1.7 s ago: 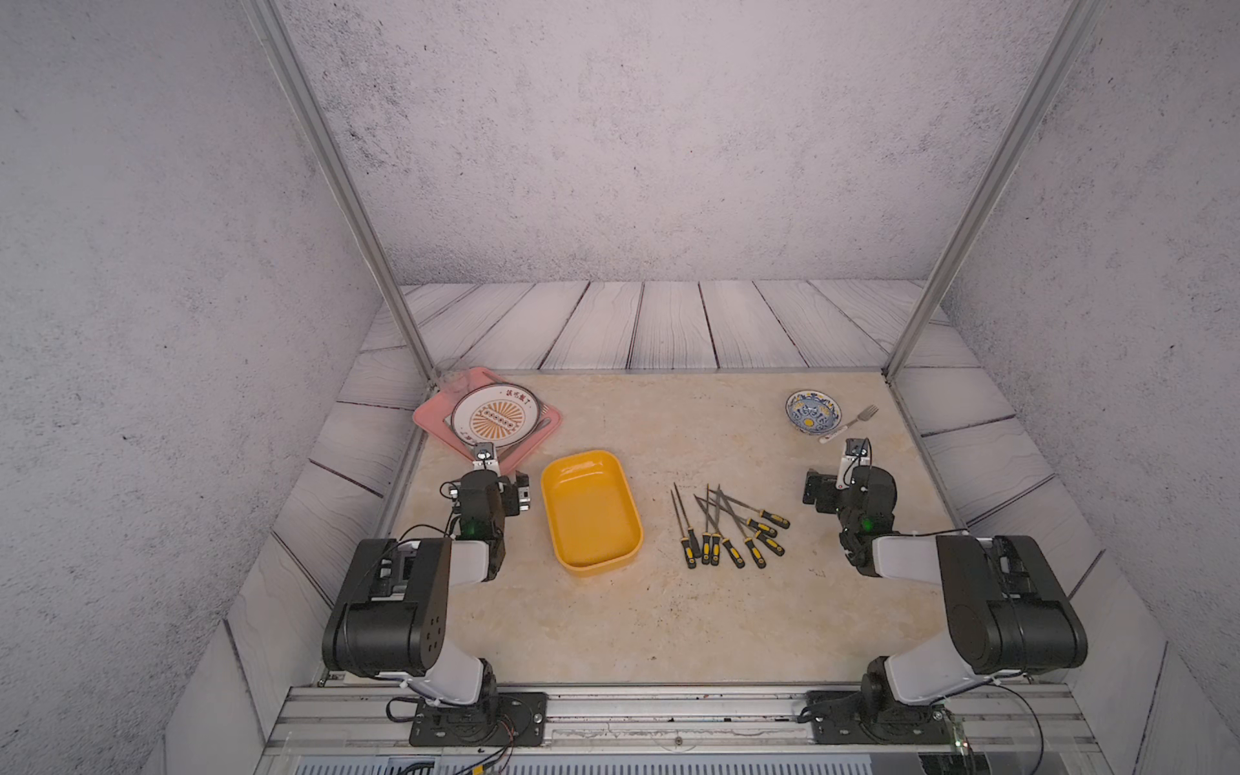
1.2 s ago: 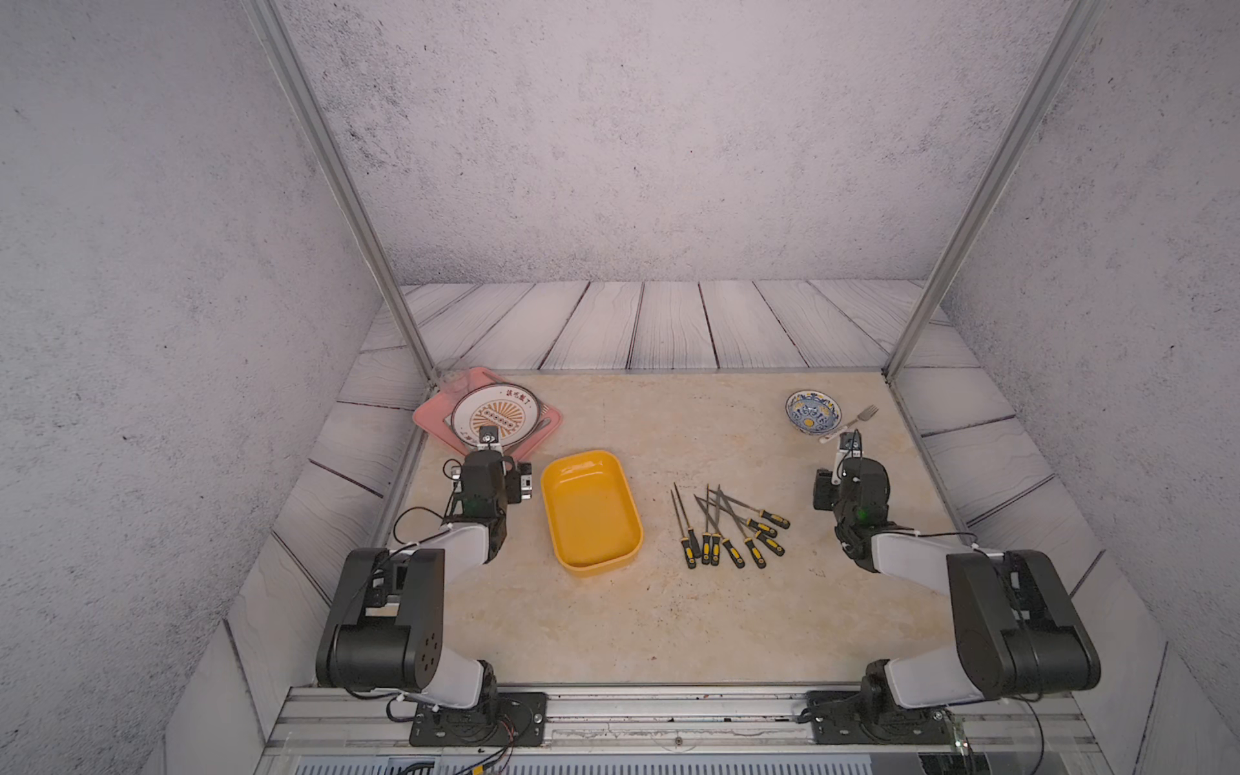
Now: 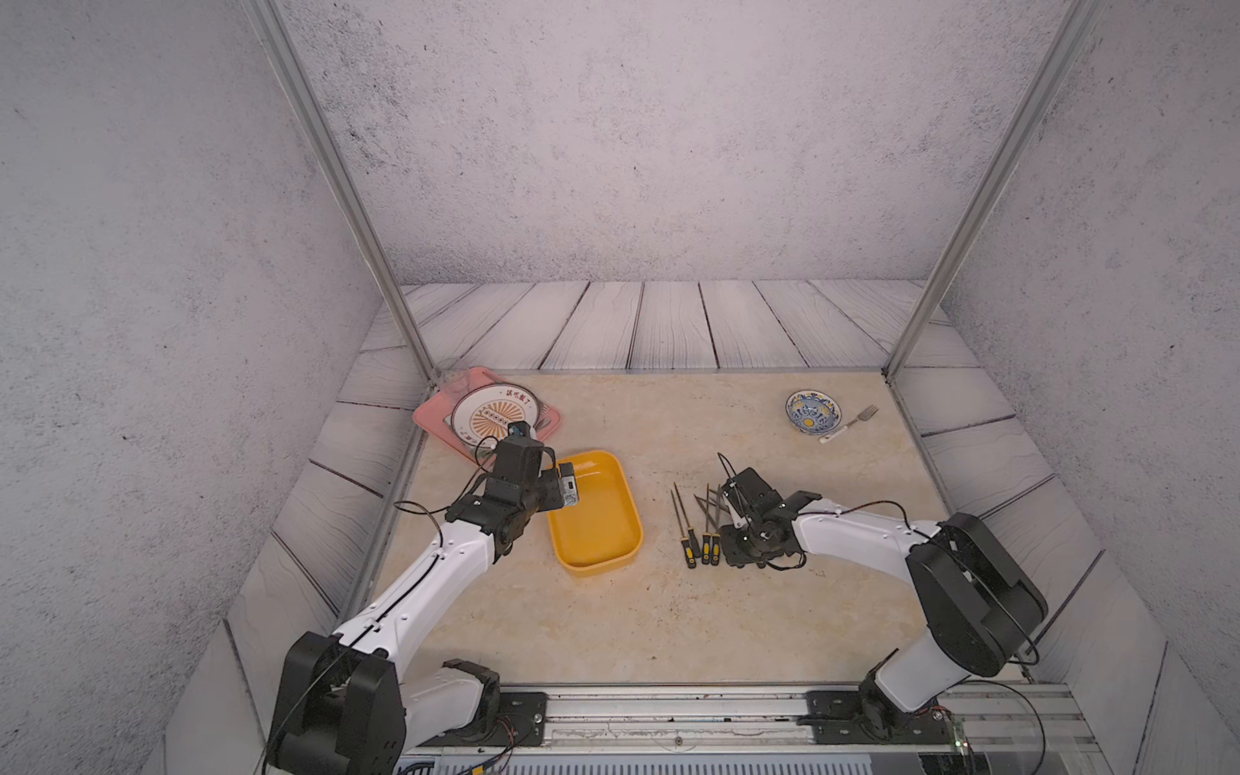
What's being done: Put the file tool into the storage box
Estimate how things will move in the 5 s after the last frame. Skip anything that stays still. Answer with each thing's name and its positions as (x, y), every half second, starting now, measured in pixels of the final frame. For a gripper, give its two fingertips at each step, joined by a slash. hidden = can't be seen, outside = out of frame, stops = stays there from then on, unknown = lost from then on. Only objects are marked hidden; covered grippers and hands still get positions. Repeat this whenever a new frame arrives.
file with black and yellow handle: (719, 531) (720, 529) (709, 512) (679, 487) (643, 475) (635, 479) (631, 484) (628, 493) (625, 501) stops
robot's left gripper: (522, 485)/(571, 477) (525, 486)/(573, 477) (527, 486)/(575, 478) (578, 480)/(620, 476) (619, 483)/(656, 483) (643, 484)/(649, 484) (626, 496)/(630, 495) (611, 507)/(616, 507) (612, 510)/(633, 506) (613, 498)/(633, 495) (611, 497)/(634, 493)
robot's right gripper: (726, 552)/(742, 550) (733, 550)/(739, 550) (718, 515)/(724, 514) (683, 517)/(688, 517) (645, 504)/(650, 504) (644, 505)/(648, 504) (645, 498)/(655, 496) (661, 505)/(672, 503) (695, 536)/(709, 533) (708, 541)/(721, 538) (706, 539)/(718, 538)

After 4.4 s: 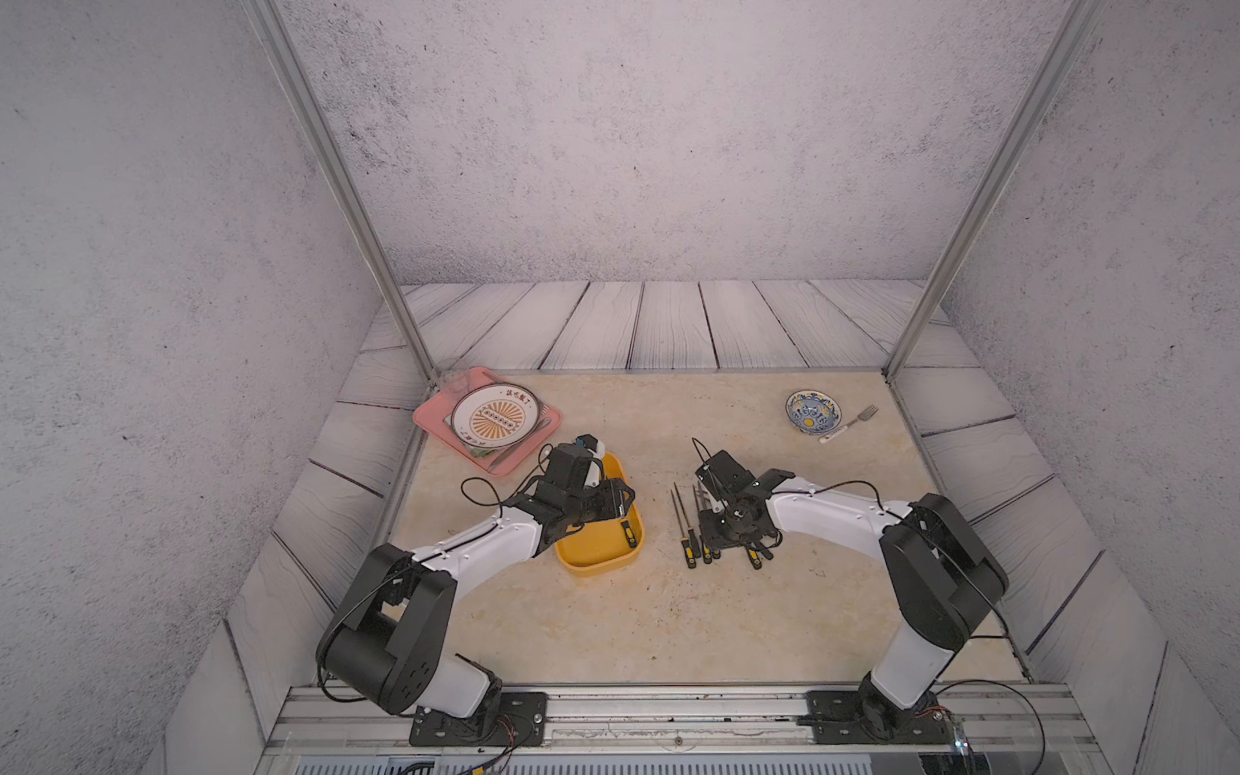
file with black and yellow handle: (707, 523) (707, 523) (707, 523) (714, 522) (698, 517) (648, 490) (650, 485) (626, 487) (617, 500) (614, 515) (614, 515)
robot's left gripper: (613, 498)/(633, 494) (612, 497)/(634, 494) (612, 497)/(636, 493) (613, 497)/(639, 493) (621, 494)/(648, 491) (634, 497)/(658, 494) (653, 488)/(657, 488) (629, 493)/(630, 493) (605, 515)/(615, 513) (603, 515)/(620, 511) (604, 508)/(621, 505)
robot's right gripper: (708, 539)/(721, 537) (706, 539)/(718, 537) (711, 538)/(722, 537) (720, 540)/(728, 540) (696, 543)/(702, 544) (652, 510)/(657, 510) (651, 507)/(655, 507) (648, 503)/(659, 503) (655, 507)/(667, 507) (686, 540)/(700, 538) (698, 551)/(711, 549)

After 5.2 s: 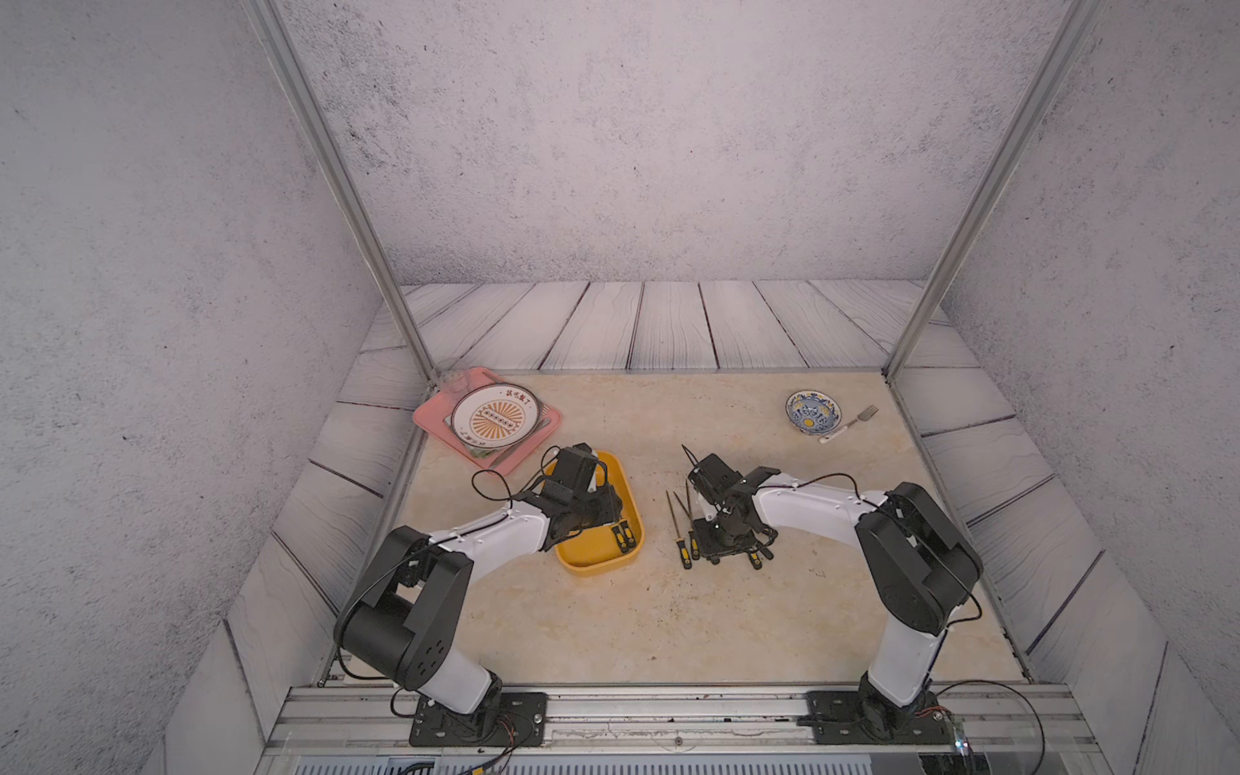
file with black and yellow handle: (697, 527) (699, 525) (662, 506) (633, 494) (622, 498) (614, 505) (606, 512) stops
file with black and yellow handle: (690, 521) (688, 521) (686, 521) (686, 521) (686, 521) (686, 521) (686, 521) (687, 521) (686, 519) (653, 510) (634, 500)
robot's left gripper: (603, 508)/(621, 504) (606, 504)/(629, 498) (621, 498)/(645, 493) (630, 495)/(643, 492) (631, 494)/(636, 493) (596, 516)/(607, 513) (594, 519)/(616, 514) (596, 516)/(618, 511) (602, 509)/(628, 503) (619, 500)/(643, 494) (637, 489)/(643, 487)
robot's right gripper: (702, 554)/(716, 551) (708, 552)/(714, 550) (671, 536)/(676, 535) (636, 518)/(641, 517) (632, 517)/(642, 514) (640, 515)/(650, 512) (672, 520)/(684, 517) (689, 538)/(699, 535) (687, 536)/(692, 535) (656, 527)/(660, 526) (637, 517)/(641, 516)

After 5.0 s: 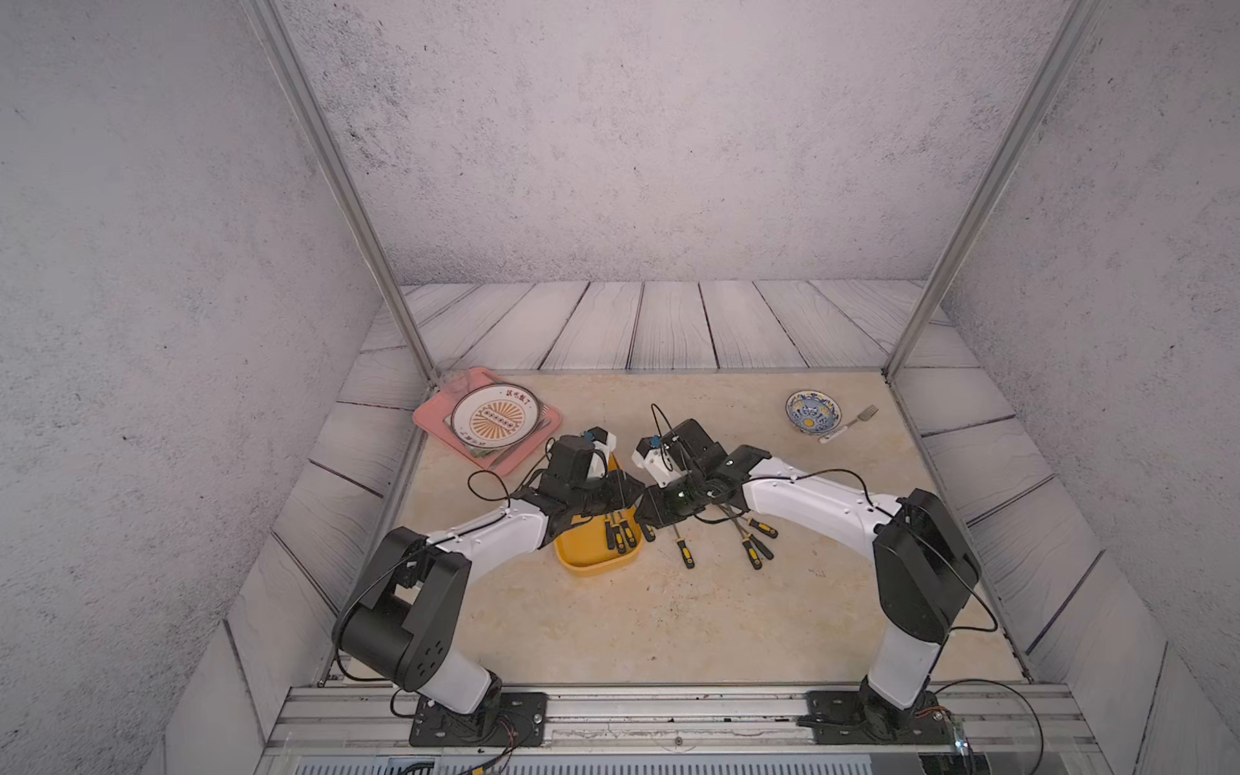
file with black and yellow handle: (634, 500) (609, 512) (589, 522) stops
file with black and yellow handle: (676, 531) (676, 531) (675, 529) (671, 521) (667, 513) (652, 505) (634, 498) (616, 490) (593, 510) stops
robot's left gripper: (637, 489)/(643, 487) (616, 493)/(618, 493) (579, 511)/(596, 507) (577, 513)/(599, 508) (597, 505)/(624, 499) (622, 495)/(645, 490) (641, 488)/(648, 486) (624, 491)/(625, 491) (582, 504)/(605, 499) stops
robot's right gripper: (637, 517)/(641, 516) (635, 513)/(643, 510) (650, 520)/(664, 516) (676, 549)/(690, 544) (678, 543)/(681, 542) (656, 519)/(659, 518) (643, 511)/(646, 510) (640, 510)/(648, 508) (654, 509)/(667, 505) (744, 543)/(757, 540) (745, 544)/(756, 542)

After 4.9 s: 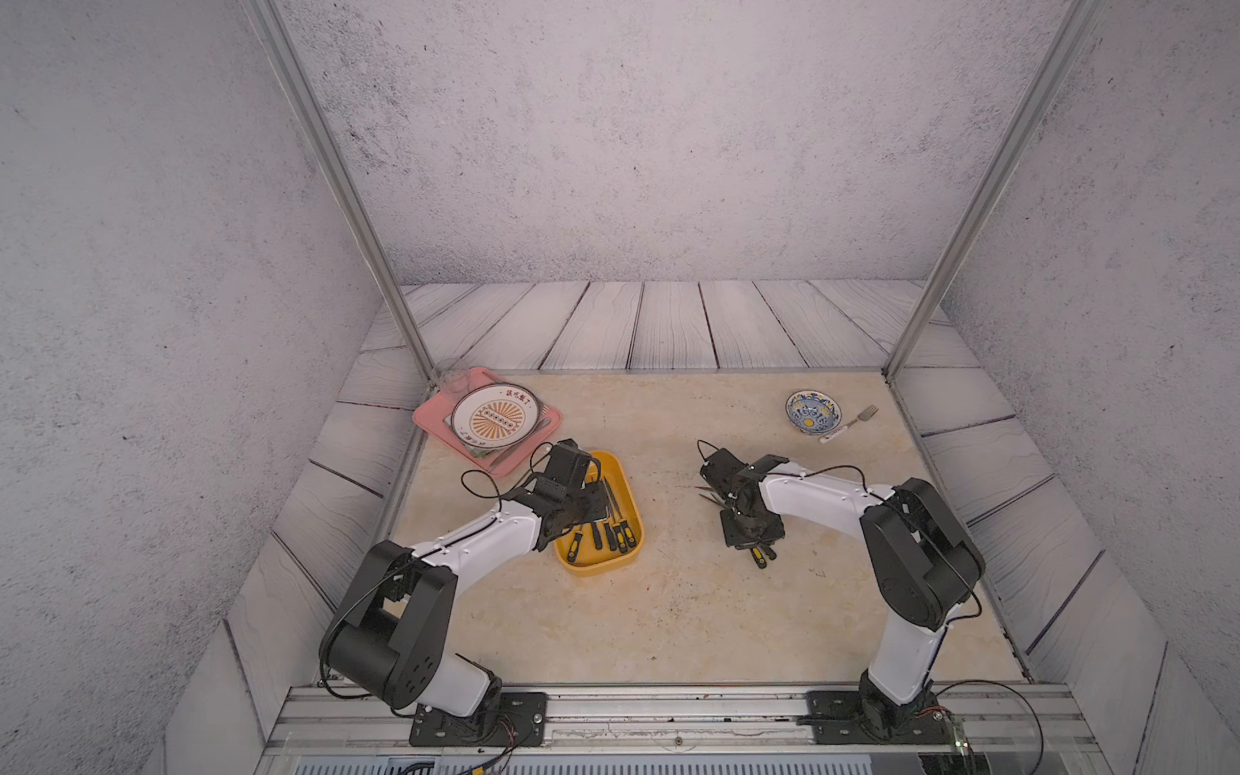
file with black and yellow handle: (744, 531) (742, 531) (737, 536) (677, 501) (640, 491) (637, 489) (594, 497) (594, 508) stops
file with black and yellow handle: (746, 529) (746, 529) (742, 532) (739, 536) (738, 537) (738, 537) (738, 537) (738, 537) (738, 532) (726, 523) (682, 496)
robot's left gripper: (583, 505)/(606, 500) (583, 505)/(606, 499) (583, 505)/(607, 500) (609, 494)/(636, 489) (626, 486)/(648, 481) (643, 481)/(644, 481) (593, 491)/(609, 487) (585, 501)/(605, 496) (585, 500)/(606, 495) (586, 500)/(612, 494) (622, 486)/(646, 481)
robot's right gripper: (745, 543)/(756, 542) (745, 547)/(756, 546) (738, 560)/(745, 560) (677, 527)/(682, 527) (641, 516)/(646, 515) (638, 515)/(645, 514) (643, 511)/(652, 509) (710, 526)/(725, 522) (759, 554)/(775, 549) (746, 550)/(749, 549) (682, 520)/(686, 520)

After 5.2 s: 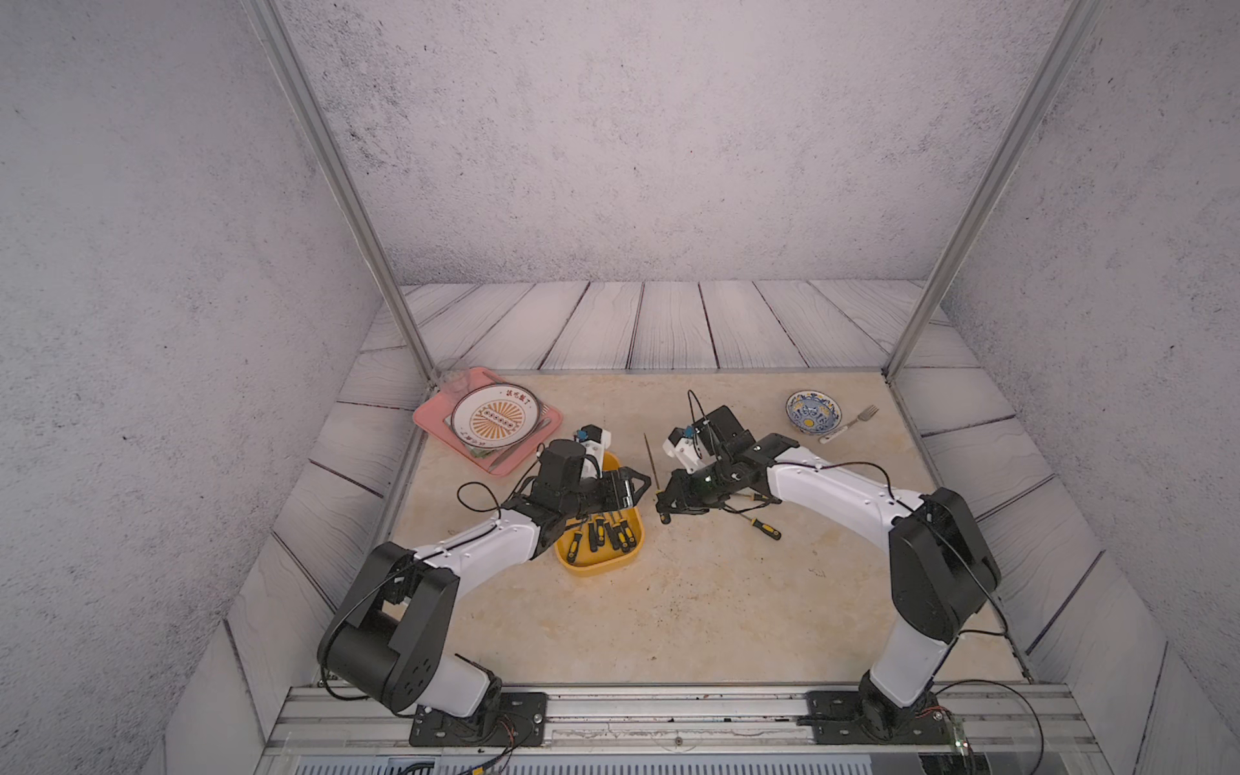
file with black and yellow handle: (657, 480) (643, 480) (620, 488) (605, 499) (600, 508) stops
file with black and yellow handle: (742, 515) (742, 515) (742, 515) (742, 515) (742, 515) (742, 515) (713, 523) (677, 534) stops
robot's left gripper: (627, 485)/(649, 480) (646, 482)/(647, 482) (619, 487)/(621, 487) (601, 499)/(616, 495) (600, 499)/(616, 496) (600, 499)/(616, 495) (599, 500)/(619, 495) (608, 493)/(633, 487) (615, 489)/(639, 483) stops
robot's right gripper: (658, 509)/(662, 509) (642, 512)/(645, 512) (644, 515)/(654, 515) (674, 517)/(689, 515) (758, 525)/(779, 523) (751, 528)/(769, 524) (725, 538)/(732, 538) (679, 539)/(682, 539) (657, 535)/(676, 532) (667, 566)/(681, 560) (680, 557)/(687, 554)

